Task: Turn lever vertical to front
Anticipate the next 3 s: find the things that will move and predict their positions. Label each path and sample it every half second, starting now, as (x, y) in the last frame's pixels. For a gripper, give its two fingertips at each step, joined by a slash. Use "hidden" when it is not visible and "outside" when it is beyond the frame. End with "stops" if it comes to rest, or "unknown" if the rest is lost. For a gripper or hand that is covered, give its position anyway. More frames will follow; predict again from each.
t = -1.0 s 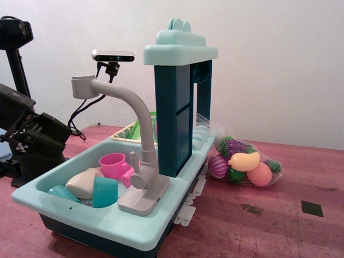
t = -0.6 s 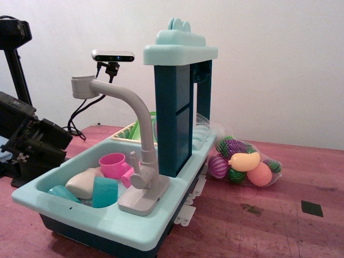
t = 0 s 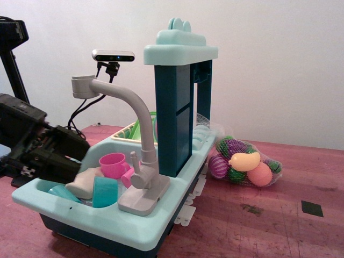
gray faucet lever: (137, 171) (138, 171) hidden hidden (132, 176) stops
teal plastic cup: (105, 192) (105, 192) (105, 192) (105, 192) (105, 192) (102, 192) (98, 192)
black robot gripper: (88, 149)/(77, 172) (137, 161)/(132, 186) (158, 168)/(157, 193) (149, 166)/(149, 187) (132, 162)/(133, 180) (104, 158)/(105, 174) (63, 145)/(63, 160)

